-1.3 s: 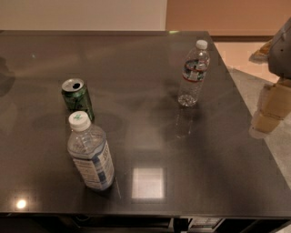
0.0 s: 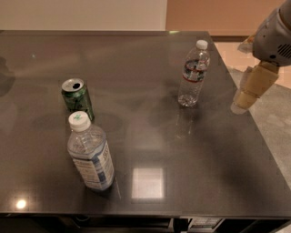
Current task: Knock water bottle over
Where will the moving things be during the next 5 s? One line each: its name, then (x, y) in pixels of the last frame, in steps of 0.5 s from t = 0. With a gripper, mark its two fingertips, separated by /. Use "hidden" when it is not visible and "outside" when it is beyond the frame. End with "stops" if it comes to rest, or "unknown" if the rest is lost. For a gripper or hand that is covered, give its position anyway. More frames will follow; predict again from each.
clear water bottle with red-edged label: (194, 74) (194, 74) (194, 74) (194, 74) (194, 74) (194, 72) (194, 69) (196, 67) (196, 71) (190, 77) (183, 83)
robot gripper: (236, 110)/(240, 48) (225, 100)/(232, 47) (213, 90)/(225, 46) (202, 83)/(217, 45) (194, 82)/(208, 48) (190, 76)/(199, 58) (190, 72)/(197, 60) (191, 71)/(196, 60) (191, 78)/(191, 66) (185, 83)/(184, 70) (179, 88)/(177, 74)

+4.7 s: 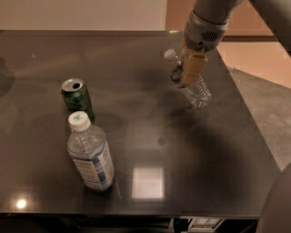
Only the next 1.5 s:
clear water bottle with red-edged label: (188, 79) (181, 84) (178, 88) (176, 90)
robot gripper: (183, 85)/(182, 71) (177, 90)/(175, 76) (173, 94)/(171, 79) (171, 96)/(168, 81)

